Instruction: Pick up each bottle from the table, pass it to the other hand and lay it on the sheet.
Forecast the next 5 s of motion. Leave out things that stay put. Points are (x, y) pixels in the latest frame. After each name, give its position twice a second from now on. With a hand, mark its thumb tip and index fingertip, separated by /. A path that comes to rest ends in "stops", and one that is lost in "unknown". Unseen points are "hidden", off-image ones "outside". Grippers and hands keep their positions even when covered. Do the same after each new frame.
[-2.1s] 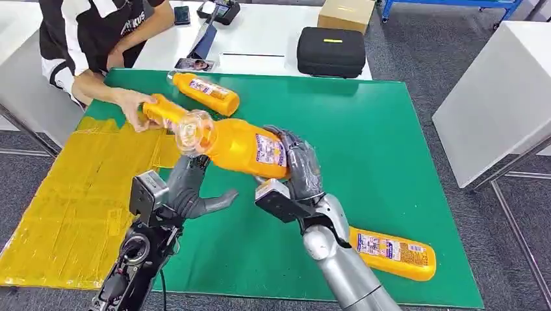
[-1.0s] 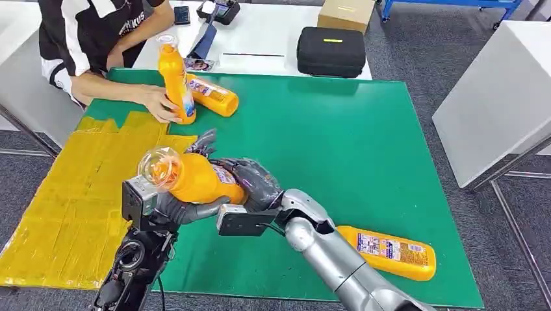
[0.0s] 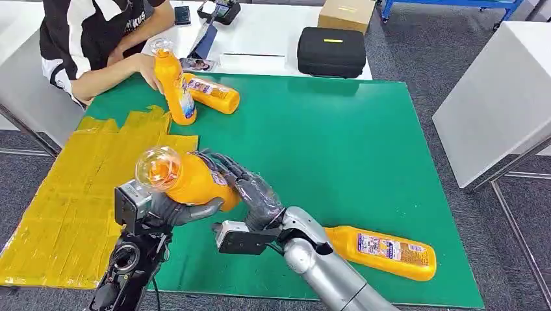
orange detergent bottle: (191, 180) (170, 174) (149, 168) (149, 165) (148, 176) (152, 179) stops
orange detergent bottle: (175, 84) (174, 84) (174, 84) (175, 84) (175, 84) (175, 84) (186, 82) (198, 81) stops
orange detergent bottle: (206, 91) (205, 79) (205, 67) (210, 62) stops
left robot hand: (220, 202)/(203, 154) (195, 191)/(183, 150) (169, 180)/(162, 146) (164, 175)/(164, 145) (165, 184)/(165, 158) (165, 184)/(166, 153) (169, 172)/(154, 130) (173, 161)/(141, 107) (127, 139)/(48, 87) (124, 138)/(42, 84) (127, 137)/(49, 83)
right robot hand: (215, 227)/(198, 154) (262, 208)/(275, 141) (309, 189)/(352, 127) (337, 183)/(397, 127) (331, 187)/(374, 130) (327, 203)/(355, 142) (336, 229)/(357, 168) (344, 255)/(360, 193) (359, 253)/(377, 202) (366, 253)/(387, 216) (367, 253)/(387, 219)
human hand on the left: (167, 67)/(172, 82) (176, 52)/(183, 57) (185, 36)/(193, 31) (191, 30)/(206, 19) (191, 30)/(206, 21) (152, 40)/(164, 40) (166, 42)/(176, 40) (181, 44)/(189, 40) (172, 32)/(168, 50) (182, 39)/(183, 51) (176, 39)/(179, 49)

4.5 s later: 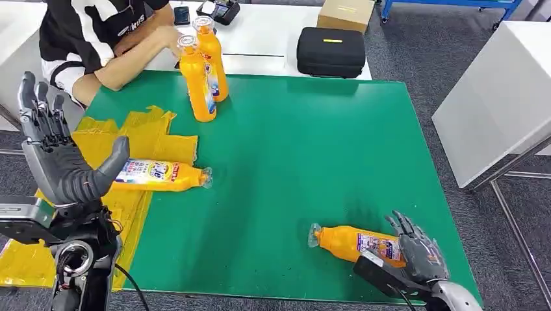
orange detergent bottle: (153, 175) (153, 175) (153, 175) (156, 169) (161, 165) (152, 103) (153, 41) (163, 31) (172, 40) (180, 48) (185, 52)
orange detergent bottle: (375, 250) (373, 248) (371, 247) (371, 234) (371, 222) (393, 185) (413, 155) (382, 147) (325, 143) (268, 138) (228, 143)
left robot hand: (124, 138)/(42, 84) (127, 137)/(49, 83) (131, 137)/(56, 82) (132, 136)/(60, 82) (134, 137)/(62, 85) (154, 144)/(96, 87) (183, 152)/(141, 91) (200, 158)/(168, 92) (211, 161)/(186, 91) (221, 164)/(204, 91) (222, 165)/(210, 93)
right robot hand: (366, 253)/(387, 216) (367, 253)/(387, 219) (368, 253)/(386, 222) (367, 244)/(385, 220) (365, 236)/(387, 214) (384, 208)/(415, 181) (397, 184)/(438, 154) (370, 177)/(408, 144) (324, 174)/(353, 135) (279, 171)/(298, 126) (242, 176)/(255, 128)
human hand on the left: (182, 39)/(183, 51) (176, 39)/(179, 49) (170, 40)/(176, 48) (167, 106)/(152, 119) (166, 134)/(146, 155) (158, 85)/(156, 115) (157, 29)/(168, 47) (163, 14)/(176, 22) (170, 14)/(181, 21) (177, 15)/(186, 21) (165, 6)/(175, 9)

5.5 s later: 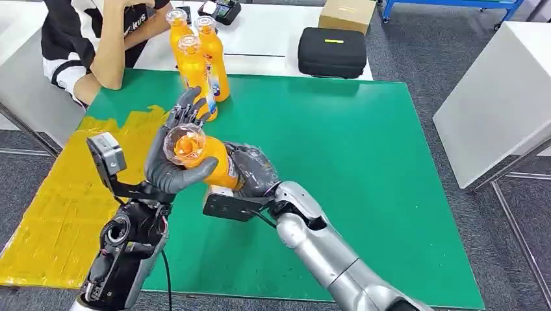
orange detergent bottle: (208, 161) (206, 160) (206, 160) (209, 166) (212, 172) (200, 165) (167, 145) (151, 143) (139, 149) (129, 162) (105, 185)
left robot hand: (214, 161)/(205, 101) (211, 159)/(205, 127) (212, 159)/(207, 131) (213, 160)/(207, 134) (214, 160)/(208, 138) (210, 151)/(197, 132) (194, 135)/(174, 117) (188, 140)/(174, 117) (186, 153)/(181, 119) (173, 162)/(168, 131) (159, 180)/(156, 153)
right robot hand: (213, 188)/(223, 144) (210, 189)/(220, 148) (211, 189)/(221, 149) (215, 194)/(225, 144) (218, 199)/(229, 140) (224, 198)/(238, 133) (228, 191)/(245, 125) (228, 185)/(248, 118) (230, 178)/(256, 107) (232, 177)/(268, 99) (236, 180)/(280, 96)
human hand on the left: (146, 1)/(153, 5) (139, 4)/(146, 15) (138, 6)/(143, 18) (140, 6)/(146, 18) (142, 6)/(148, 19) (143, 8)/(150, 22) (142, 11)/(148, 27) (140, 14)/(147, 32) stops

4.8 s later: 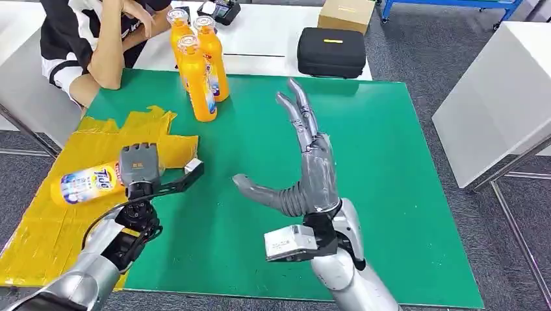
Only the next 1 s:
orange detergent bottle: (108, 180) (100, 193) (106, 187)
left robot hand: (158, 174)/(155, 147) (160, 188)/(158, 163) (165, 181)/(155, 147)

